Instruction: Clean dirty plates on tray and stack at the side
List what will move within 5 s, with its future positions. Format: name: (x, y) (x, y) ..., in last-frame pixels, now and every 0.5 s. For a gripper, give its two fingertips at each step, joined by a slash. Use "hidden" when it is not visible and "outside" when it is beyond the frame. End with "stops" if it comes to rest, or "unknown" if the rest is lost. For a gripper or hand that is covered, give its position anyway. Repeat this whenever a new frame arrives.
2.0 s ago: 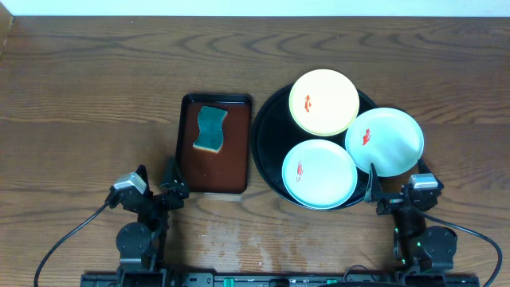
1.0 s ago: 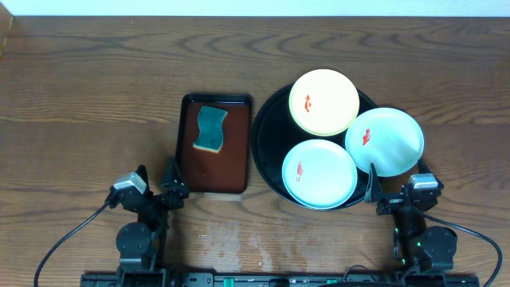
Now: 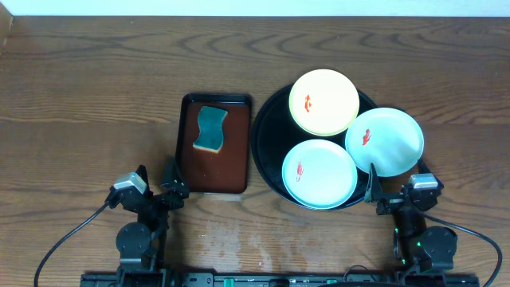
robot's left gripper: (142, 165)/(172, 159) (142, 165)/(172, 159) (143, 161)/(175, 157) (144, 115)/(181, 109) (171, 122)/(190, 118) (171, 123)/(191, 119) (171, 123)/(191, 119) (171, 122)/(191, 118) (179, 123)/(200, 120) (202, 122)/(221, 122) (203, 125)/(219, 125)
robot's right gripper: (372, 164)/(416, 161) (371, 164)/(412, 163) (381, 150)/(425, 148) (370, 122)/(398, 126) (357, 165)/(377, 169) (353, 179)/(364, 182) (350, 187)/(356, 188) (354, 186)/(354, 186) stops

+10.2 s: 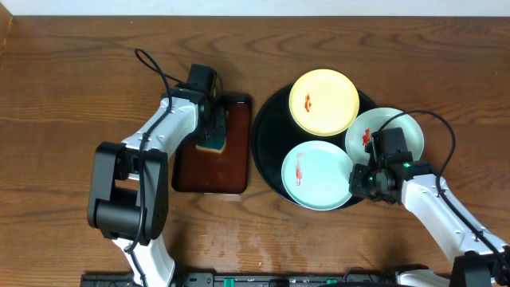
green and yellow sponge: (213, 130) (213, 130) (213, 130) (213, 130) (212, 129) (212, 128) (207, 121) (198, 104) (196, 100) (204, 110) (208, 118)
light blue plate: (318, 175) (316, 168) (315, 162) (315, 163) (314, 164) stops
robot's left gripper: (204, 127)/(220, 126) (204, 127)/(220, 126) (207, 126)/(216, 126) (204, 128)/(219, 127) (208, 130)/(214, 129) (209, 123)/(211, 123) (210, 123)/(212, 123) (197, 98)/(199, 97) (195, 94)/(198, 94) (202, 105)/(204, 104) (205, 115)/(208, 115)
robot's right gripper: (353, 185)/(358, 186) (352, 169)/(352, 169) (351, 162)/(351, 162) (351, 164)/(352, 164) (350, 165)/(353, 166) (348, 165)/(355, 166) (348, 172)/(353, 172) (350, 172)/(350, 172) (349, 171)/(349, 171) (342, 166)/(354, 168) (339, 158)/(350, 157)

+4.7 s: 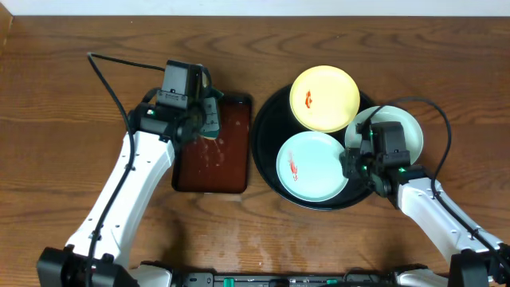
green and yellow sponge: (208, 114) (208, 121) (208, 121) (214, 118) (221, 115) (273, 135) (282, 145) (291, 156) (296, 160) (296, 162) (314, 170)
robot's left gripper: (206, 109)/(208, 108) (205, 115)/(208, 115) (205, 116)/(207, 115) (207, 106)/(209, 106) (214, 107)/(216, 106) (273, 129)/(276, 130) (291, 152)/(293, 152) (289, 150)/(292, 150) (290, 156)/(292, 156) (292, 159)/(294, 159) (305, 165)/(307, 165)
robot's right gripper: (341, 157)/(354, 157) (342, 161)/(348, 160) (344, 160)/(350, 159) (348, 162)/(348, 162) stops

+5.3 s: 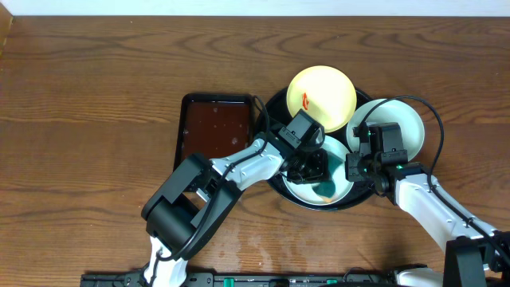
green and yellow sponge: (328, 176) (271, 157) (214, 137) (247, 136) (298, 163) (302, 166) (305, 161) (308, 153) (308, 158) (311, 172) (320, 167)
robot's left gripper: (329, 177)/(330, 177) (310, 135)/(312, 134) (209, 132)/(212, 132) (247, 130)/(249, 131) (297, 158)/(299, 159) (297, 160)/(299, 161) (298, 152)/(299, 153) (302, 133)/(304, 134) (299, 144)/(301, 145) (304, 168)/(306, 169) (317, 163)/(319, 164)

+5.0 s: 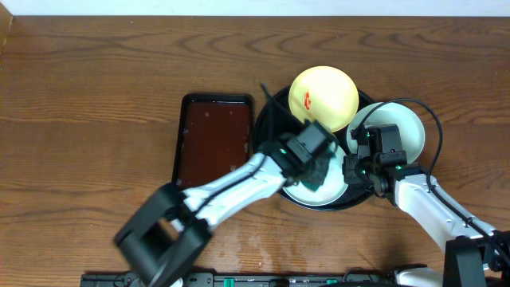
green and yellow sponge: (320, 167) (239, 148) (190, 136) (187, 136) stops
light blue plate: (314, 171) (313, 170) (313, 170) (313, 170) (311, 169) (310, 160) (312, 135) (297, 112) (272, 97) (249, 95) (230, 100)
robot's left gripper: (317, 163)/(319, 164) (222, 130)/(225, 130) (181, 130)/(183, 129) (181, 131)/(184, 130) (181, 131)/(184, 130) (181, 131)/(184, 130) (180, 131)/(183, 130) stops
robot's right gripper: (345, 164)/(351, 164) (347, 166)/(349, 166) (348, 166)/(348, 166) (348, 166)/(348, 166) (346, 166)/(346, 166) (347, 156)/(347, 156) (349, 132)/(349, 132) (349, 108)/(349, 108) (320, 83)/(320, 83) (270, 89)/(270, 89) (254, 76)/(254, 76)

